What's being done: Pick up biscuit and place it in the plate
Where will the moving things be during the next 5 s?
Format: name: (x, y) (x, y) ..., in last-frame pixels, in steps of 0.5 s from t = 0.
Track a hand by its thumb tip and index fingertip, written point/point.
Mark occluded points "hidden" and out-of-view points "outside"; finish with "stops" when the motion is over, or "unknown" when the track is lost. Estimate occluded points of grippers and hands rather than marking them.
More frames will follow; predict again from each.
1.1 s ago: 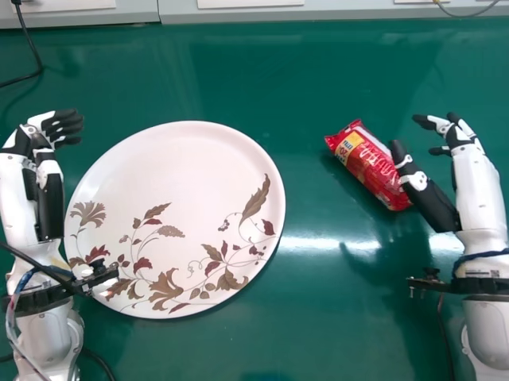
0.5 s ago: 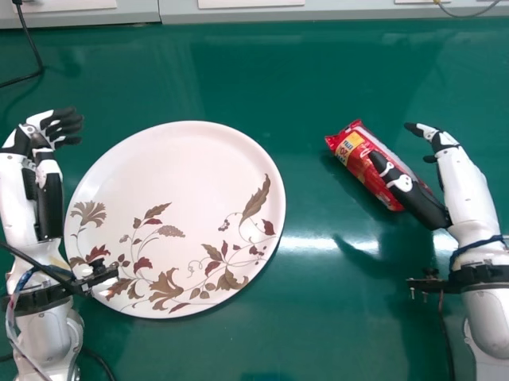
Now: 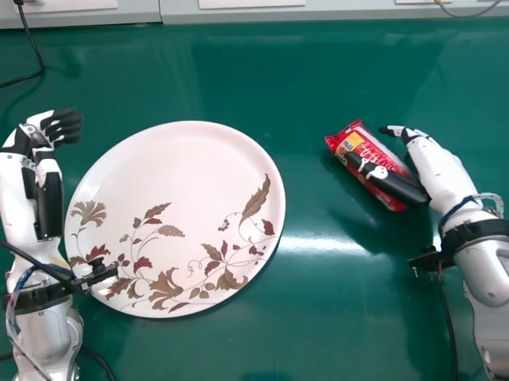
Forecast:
red biscuit packet: (377, 166) (377, 166) (375, 167) (372, 167) (385, 155) (382, 133) (295, 143) (189, 161) (195, 179) (195, 181) (197, 188)
left robot hand: (37, 136)/(75, 111) (35, 134)/(71, 109) (34, 134)/(69, 108) (31, 139)/(65, 110) (32, 141)/(64, 112) (33, 141)/(66, 113) (34, 139)/(67, 111) (36, 136)/(68, 107) (34, 134)/(65, 105) (31, 132)/(62, 104) (31, 132)/(60, 102)
right robot hand: (346, 153)/(379, 129) (339, 157)/(375, 127) (345, 168)/(382, 138) (346, 175)/(382, 148) (360, 148)/(393, 130) (357, 124)/(392, 105) (272, 143)/(303, 113) (169, 173)/(193, 129) (171, 189)/(189, 152) (172, 191)/(188, 147) (198, 195)/(206, 120)

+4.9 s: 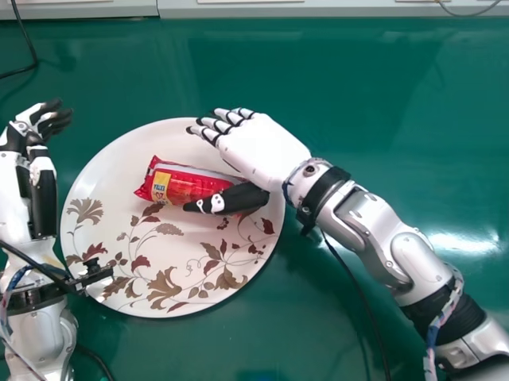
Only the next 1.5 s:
left robot hand: (31, 132)/(60, 102) (29, 135)/(59, 104) (26, 149)/(61, 121) (16, 162)/(50, 137)
right robot hand: (184, 207)/(187, 130) (258, 148)/(285, 78) (327, 138)/(355, 94) (348, 130)/(375, 94)

